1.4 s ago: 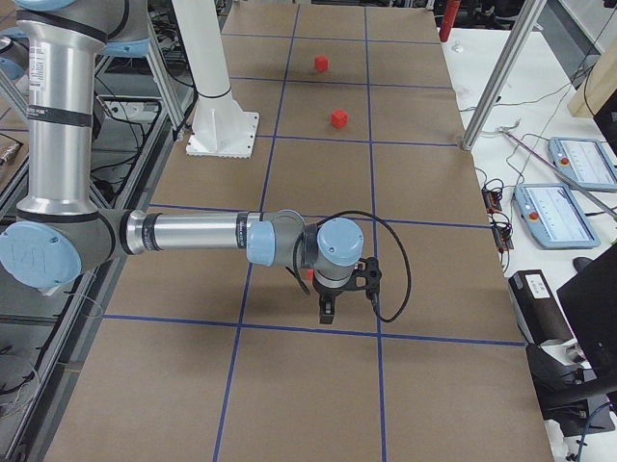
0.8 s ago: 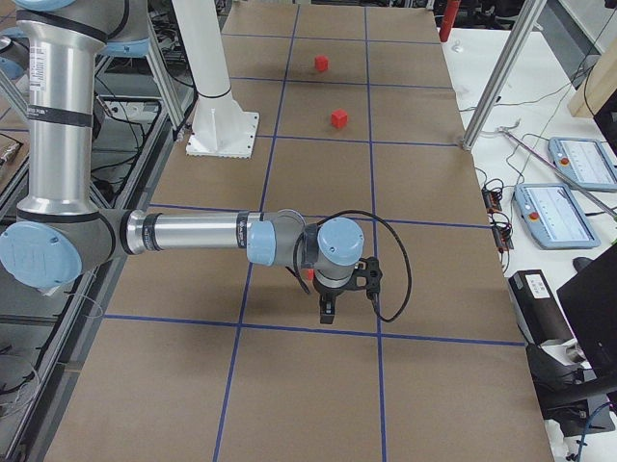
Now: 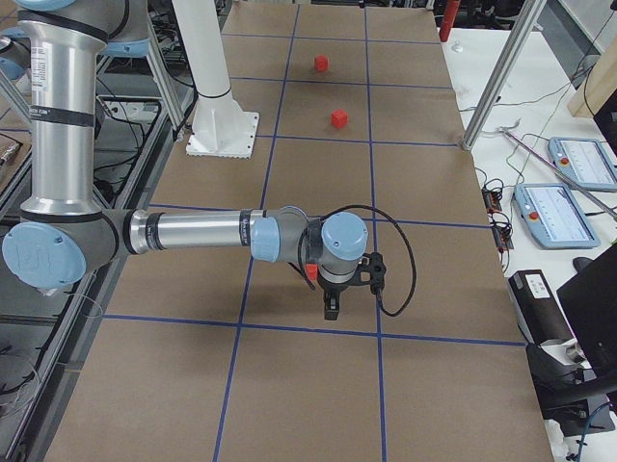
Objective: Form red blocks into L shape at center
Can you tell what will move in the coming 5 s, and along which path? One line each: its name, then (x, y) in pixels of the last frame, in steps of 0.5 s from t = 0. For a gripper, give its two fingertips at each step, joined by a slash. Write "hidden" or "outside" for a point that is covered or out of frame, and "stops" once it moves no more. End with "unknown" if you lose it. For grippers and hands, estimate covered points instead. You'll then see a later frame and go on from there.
red cube: (338, 118) (338, 118) (338, 118) (338, 118) (338, 118) (338, 118) (339, 118) (340, 116) (344, 118) (351, 126) (359, 135)
robot's left gripper: (364, 1)/(360, 9) (367, 30)/(370, 36) (354, 63)/(362, 71) (341, 89)/(351, 99) (336, 104)/(346, 115) (332, 109)/(342, 120) (333, 113)/(343, 124) (336, 115)/(342, 121) (344, 117)/(347, 125) (358, 130)/(359, 138) (360, 130)/(360, 139)

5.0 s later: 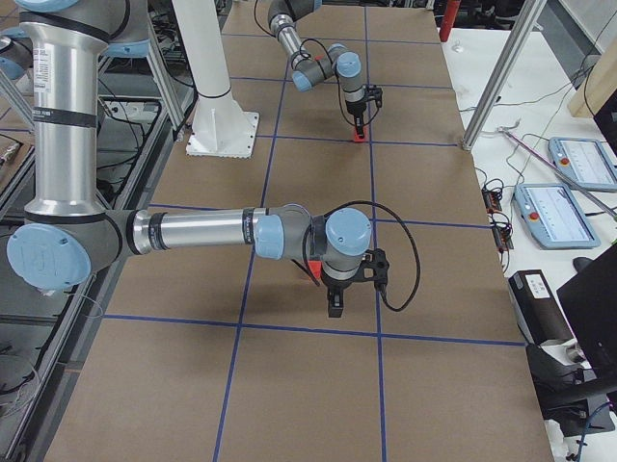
red cube: (314, 268) (314, 268) (314, 268) (314, 268) (314, 268) (314, 268) (314, 268) (317, 258) (320, 244) (322, 222) (323, 179)
robot's left gripper: (360, 130)/(360, 139) (358, 132)/(359, 140) (358, 131)/(358, 141) (360, 125)/(361, 138) (376, 91)/(379, 102) (375, 67)/(378, 77) (374, 65)/(377, 75) (374, 65)/(377, 75) (374, 63)/(376, 73) (364, 46)/(364, 56) (349, 27)/(346, 39)
robot's right gripper: (332, 275)/(333, 309) (332, 275)/(333, 309) (336, 271)/(337, 305) (339, 265)/(342, 298) (343, 238)/(352, 266) (326, 234)/(337, 258) (314, 247)/(324, 270) (307, 258)/(317, 280) (309, 261)/(315, 274) (322, 210)/(329, 222) (321, 142)/(325, 153)

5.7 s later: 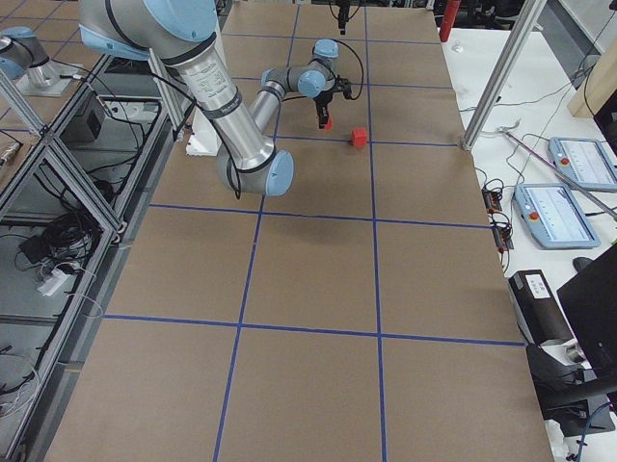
red cube: (325, 121) (332, 126) (339, 131) (346, 136) stops
robot's right gripper: (319, 119)/(321, 128) (329, 128)/(331, 136) (339, 135)/(341, 143) (341, 133)/(343, 141) (343, 132)/(344, 140) (344, 131)/(345, 140) (344, 132)/(345, 141) (344, 133)/(345, 141) (346, 132)/(347, 142) (349, 127)/(350, 141) (358, 117)/(359, 133)

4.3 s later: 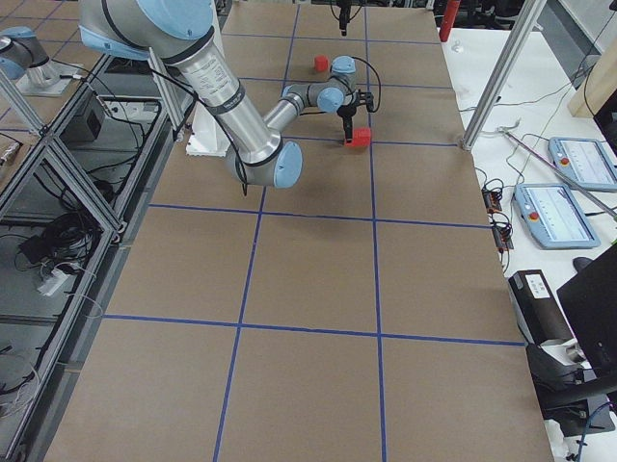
red cube: (321, 64) (321, 64) (321, 64) (321, 64) (321, 64) (321, 64) (322, 64) (333, 65) (352, 77) (370, 98) (373, 110)
robot's left gripper: (346, 24)/(342, 36) (344, 25)/(343, 36) (332, 35)/(335, 45) (320, 46)/(324, 58) (319, 52)/(323, 63) (318, 56)/(322, 67) (319, 59)/(322, 68) (324, 58)/(327, 65) (348, 76)/(355, 82) (366, 102)/(377, 106) (369, 115)/(380, 116)
robot's right gripper: (347, 128)/(349, 142) (355, 121)/(356, 136) (360, 115)/(361, 132) (361, 117)/(362, 134) (361, 119)/(362, 136) (360, 121)/(361, 138) (360, 122)/(361, 140) (359, 123)/(360, 140) (359, 138)/(361, 156) (356, 162)/(361, 180) (354, 160)/(360, 178)

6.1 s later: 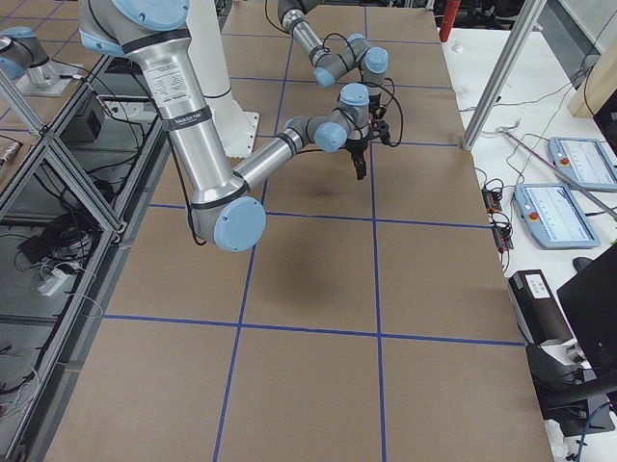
robot's left gripper: (358, 124)/(369, 125) (355, 126)/(366, 128) (355, 127)/(366, 128) (355, 127)/(367, 128) (355, 127)/(367, 128) (355, 127)/(367, 129) (354, 126)/(369, 129) (353, 121)/(373, 124) (348, 93)/(367, 100) (345, 43)/(355, 56) (356, 6)/(358, 18)
robot's right gripper: (354, 160)/(360, 178) (354, 159)/(360, 178) (355, 159)/(360, 178) (355, 159)/(360, 178) (355, 159)/(361, 178) (356, 159)/(361, 178) (356, 159)/(361, 177) (357, 158)/(362, 176) (366, 153)/(371, 173) (379, 182)/(387, 204) (367, 235)/(376, 263)

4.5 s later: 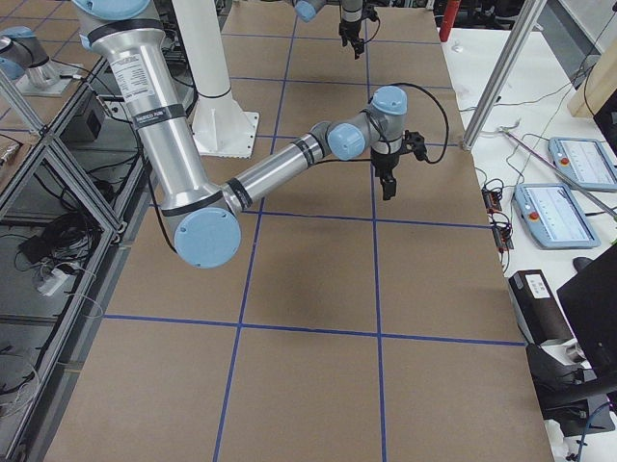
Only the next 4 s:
robot's left gripper: (344, 46)/(355, 58) (356, 8)/(358, 21) outside outside outside outside outside stops
robot's right gripper: (379, 179)/(386, 201) (368, 232)/(378, 259) (357, 257)/(364, 287) (344, 275)/(349, 307) (341, 276)/(344, 308) (340, 272)/(343, 304) (334, 278)/(335, 310) stops

